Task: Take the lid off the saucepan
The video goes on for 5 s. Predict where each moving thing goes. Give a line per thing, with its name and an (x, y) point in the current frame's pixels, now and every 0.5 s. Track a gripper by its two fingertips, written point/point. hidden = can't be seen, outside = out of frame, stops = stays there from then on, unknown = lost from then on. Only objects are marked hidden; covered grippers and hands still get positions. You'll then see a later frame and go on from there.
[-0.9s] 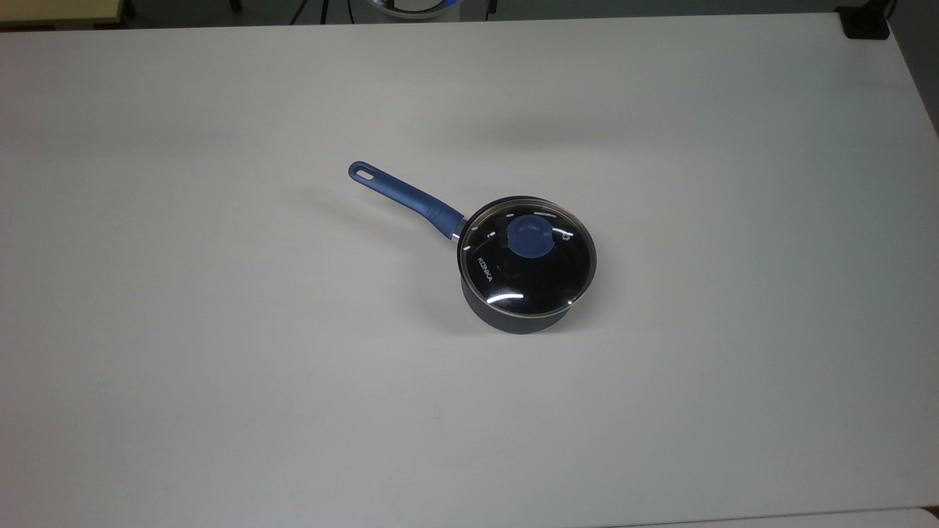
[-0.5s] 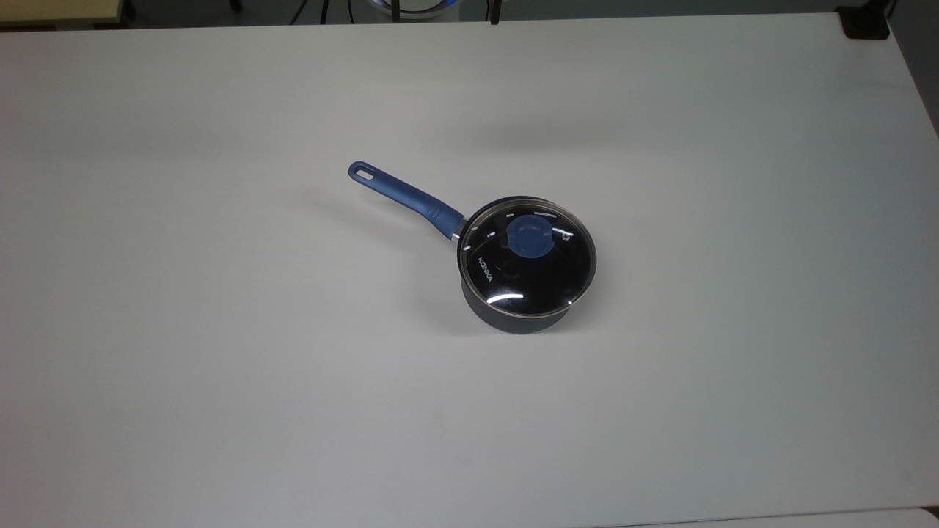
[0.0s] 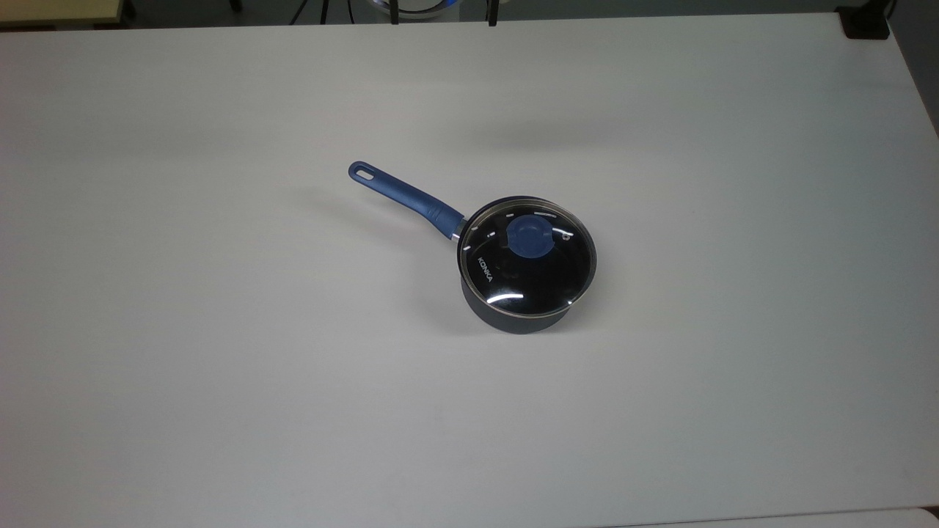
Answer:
glass lid with blue knob: (527, 257) (527, 257) (527, 257) (527, 257) (527, 257) (527, 257) (527, 257) (527, 258) (424, 263) (307, 268) (292, 277)
black robot gripper: (395, 23)/(491, 26) (380, 37)/(476, 40) (393, 131)/(484, 137) (454, 192)/(537, 194) (487, 222)/(565, 222) (497, 234)/(566, 234) (501, 237)/(561, 237) (501, 238)/(559, 238) (397, 240)/(453, 242) (277, 247)/(328, 252) (261, 258)/(313, 264)

